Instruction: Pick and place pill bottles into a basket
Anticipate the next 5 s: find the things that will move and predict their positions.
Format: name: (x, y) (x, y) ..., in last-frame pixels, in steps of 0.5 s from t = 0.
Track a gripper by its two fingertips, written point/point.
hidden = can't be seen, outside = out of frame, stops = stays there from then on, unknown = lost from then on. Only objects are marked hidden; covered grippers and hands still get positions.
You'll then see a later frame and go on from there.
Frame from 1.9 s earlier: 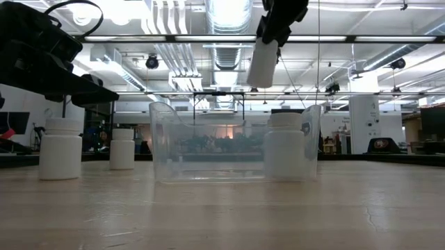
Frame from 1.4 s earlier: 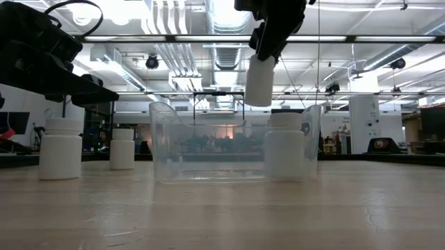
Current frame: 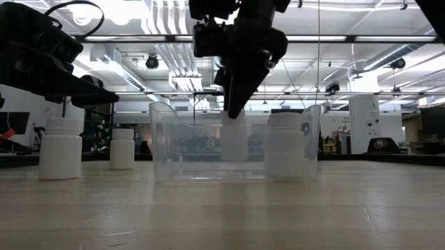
small white pill bottle: (234, 136) (234, 138) (237, 142) (241, 146) stops
robot's right gripper: (233, 115)/(229, 118) (233, 117)/(228, 120) (243, 121)/(236, 124) (244, 117)/(237, 120) (223, 74)/(217, 84) (202, 43)/(198, 59) outside/(207, 7) outside outside/(300, 6) outside outside

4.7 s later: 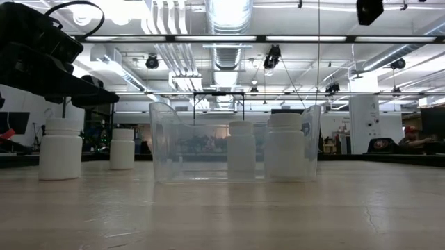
robot's left gripper: (114, 101)/(96, 96) (114, 101)/(96, 96) (114, 101)/(96, 96) (114, 101)/(96, 96) (114, 101)/(96, 96) (114, 101)/(96, 96) (114, 101)/(97, 96) (115, 101)/(97, 96) (115, 101)/(98, 96) (121, 81)/(107, 67) outside
robot's right gripper: outside outside outside outside/(359, 12) (374, 48)/(351, 63) stops

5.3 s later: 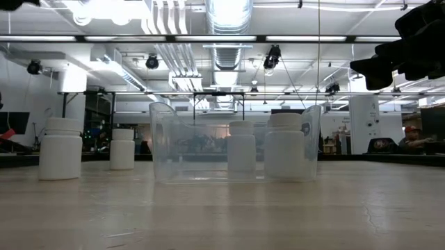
robot's left gripper: outside outside outside (179, 28)/(176, 10) (155, 65)/(166, 52) (125, 70)/(147, 62) (123, 94)/(144, 92) (122, 104)/(141, 104) (118, 116)/(137, 116) (119, 127)/(139, 125) (116, 136)/(136, 137)

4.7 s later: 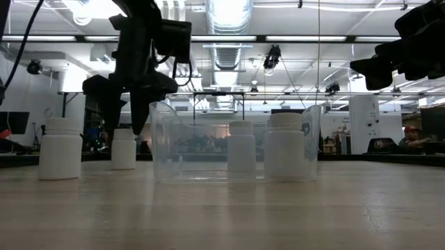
small white pill bottle: (124, 149) (124, 149) (126, 149) (161, 108) (186, 59) (194, 61) (195, 96) (194, 133) (195, 136) (192, 147) (192, 147)
robot's left gripper: (117, 131)/(137, 131) (117, 136)/(137, 136) (123, 135)/(133, 135) (153, 99)/(163, 94) (177, 54)/(187, 45) (184, 55)/(195, 46) (185, 86)/(196, 82) (186, 119)/(195, 118) (187, 121)/(196, 121) (185, 122)/(198, 121) (186, 86)/(200, 79)

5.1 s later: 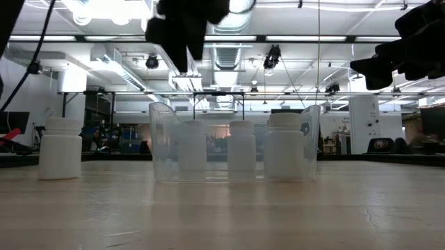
large white pill bottle: (60, 149) (60, 149) (60, 149) (60, 149) (60, 149) (60, 149) (60, 149) (60, 149) (65, 142) (74, 114) (108, 73)
robot's left gripper: (185, 71)/(197, 61) (146, 48)/(148, 32) (127, 52)/(113, 25) (100, 73)/(70, 46) (93, 105)/(61, 90) (89, 122)/(54, 112) (87, 131)/(52, 123) (86, 130)/(60, 124) (90, 121)/(78, 116) (99, 89)/(87, 82) (133, 52)/(124, 42)

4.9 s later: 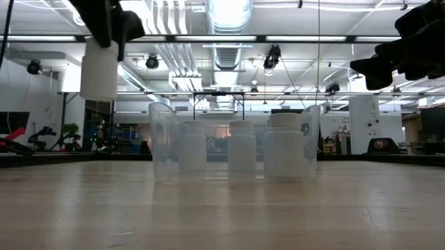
large white pill bottle: (99, 70) (142, 84) (185, 98) (196, 118) (188, 139) (180, 144) stops
robot's left gripper: (122, 56)/(113, 47) (188, 39)/(183, 28) (203, 87)/(198, 82) (219, 90)/(217, 85) (205, 119)/(201, 117) (198, 133)/(192, 131) (199, 132)/(190, 127) (201, 122)/(189, 113) (208, 35)/(207, 1) outside outside

